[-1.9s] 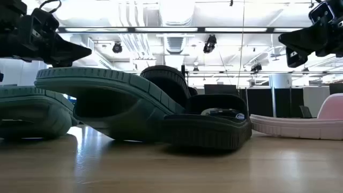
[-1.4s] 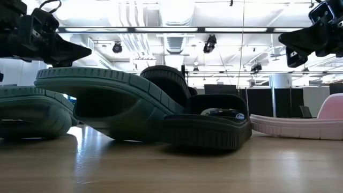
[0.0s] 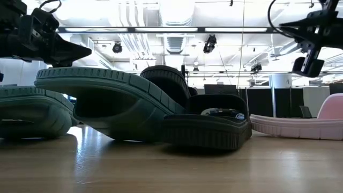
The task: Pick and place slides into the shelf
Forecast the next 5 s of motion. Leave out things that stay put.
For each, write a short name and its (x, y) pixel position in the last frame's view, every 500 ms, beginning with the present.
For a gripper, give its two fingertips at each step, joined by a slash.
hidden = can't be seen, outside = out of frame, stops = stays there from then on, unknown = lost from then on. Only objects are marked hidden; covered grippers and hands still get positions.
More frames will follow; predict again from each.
pink slide sandal: (311, 120) (311, 120) (311, 120) (311, 120) (311, 120) (316, 121) (323, 122) (317, 114) (288, 83) (221, 31) (174, 19)
robot's left gripper: (89, 54)/(89, 54) (89, 54)/(89, 54) (89, 54)/(89, 54) (89, 54)/(89, 54) (89, 54)/(89, 54) (89, 54)/(89, 54) (90, 54)/(89, 54) (90, 54)/(89, 54) (90, 54)/(89, 54) (90, 45)/(90, 45) (90, 44)/(90, 44)
robot's right gripper: (278, 27)/(278, 27) (269, 32)/(269, 33) (242, 47)/(248, 54) (291, 68)/(309, 67) (319, 83)/(335, 76) outside outside outside (295, 82)/(295, 82) (219, 38)/(219, 38) (173, 15)/(173, 15)

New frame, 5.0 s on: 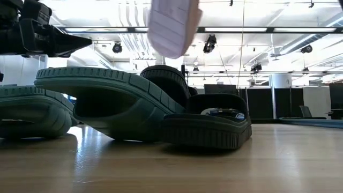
pink slide sandal: (174, 19) (146, 33) (143, 33) (125, 44) (108, 54) hidden hidden hidden hidden hidden hidden
robot's left gripper: (90, 44)/(90, 44) (88, 29)/(88, 29) (91, 34)/(91, 33) (73, 19)/(73, 19) (54, 24)/(54, 24) (55, 19)/(55, 19) (67, 35)/(67, 32) (67, 30)/(66, 26) (64, 24)/(63, 18) (76, 44)/(76, 39) (61, 36)/(58, 31)
robot's right gripper: (173, 15)/(173, 15) (147, 32)/(147, 32) (145, 33)/(145, 33) (130, 37)/(130, 37) (105, 60)/(105, 60) (109, 86)/(109, 86) (110, 92)/(116, 89) (105, 73)/(113, 74) (107, 5)/(115, 17) outside/(151, 7) (158, 7)/(169, 14)

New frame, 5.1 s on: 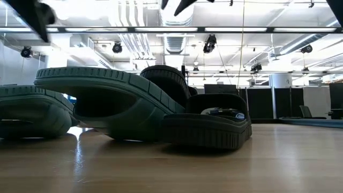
pink slide sandal: hidden hidden hidden hidden hidden hidden (8, 84) (24, 65) (24, 85) hidden hidden
green slide sandal: (33, 112) (33, 112) (33, 112) (34, 113) (34, 114) (36, 115) (40, 115) (45, 115) (46, 112) stops
robot's left gripper: (44, 38)/(40, 33) outside outside outside outside outside outside (6, 44)/(6, 44) (38, 74)/(38, 74) (63, 82)/(63, 82) (72, 90)/(72, 90)
robot's right gripper: (164, 10)/(174, 16) (176, 18)/(185, 21) (186, 24)/(194, 25) (194, 43)/(200, 40) (196, 47)/(202, 45) (195, 47)/(201, 45) stops

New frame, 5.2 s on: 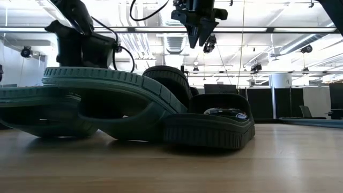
pink slide sandal: hidden (62, 115) (62, 115) (62, 115) (62, 115) (62, 115) (62, 115) (62, 115) (62, 115) (68, 116) (83, 117)
robot's left gripper: (74, 91)/(74, 91) (72, 91)/(71, 98) (73, 83)/(72, 87) (33, 62)/(35, 59) outside (39, 50)/(40, 49) (93, 66)/(93, 66) (121, 84)/(121, 84) (129, 104)/(129, 104) (125, 114)/(125, 114) (95, 113)/(95, 113)
robot's right gripper: (192, 48)/(200, 47) (193, 49)/(200, 47) (195, 48)/(199, 47) (165, 53)/(171, 59) (142, 73)/(142, 73) (144, 71)/(144, 71) (179, 9)/(179, 9) (193, 21)/(193, 21) (196, 28)/(196, 28) (198, 29)/(198, 29) (198, 29)/(198, 29)

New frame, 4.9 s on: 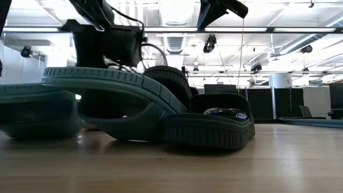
black slide sandal: (168, 96) (168, 96) (168, 96) (168, 96) (168, 96) (168, 96) (158, 80) (153, 71) hidden hidden hidden
robot's left gripper: (100, 115)/(100, 115) (104, 94)/(104, 94) (118, 70)/(118, 70) (71, 46)/(71, 46) (3, 30)/(3, 30) outside outside outside outside outside outside
robot's right gripper: (198, 29)/(198, 29) (198, 30)/(199, 30) (199, 33)/(200, 33) (202, 46)/(204, 47) (193, 85)/(196, 82) (182, 100)/(186, 95) (177, 104)/(178, 104) (143, 66)/(143, 66) (139, 96)/(139, 95) (147, 99)/(147, 98) (133, 100)/(133, 100)

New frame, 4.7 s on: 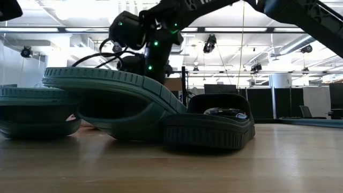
robot's left gripper: outside outside outside outside outside outside outside outside (20, 21)/(20, 21) outside outside
robot's right gripper: (145, 104)/(145, 104) (135, 102)/(135, 101) (140, 106)/(144, 102) (140, 99)/(145, 94) (163, 111)/(166, 110) (160, 123)/(160, 123) (143, 113)/(144, 113) (163, 97)/(163, 96) (152, 25)/(153, 25) (213, 9)/(213, 9) (256, 45)/(262, 45)

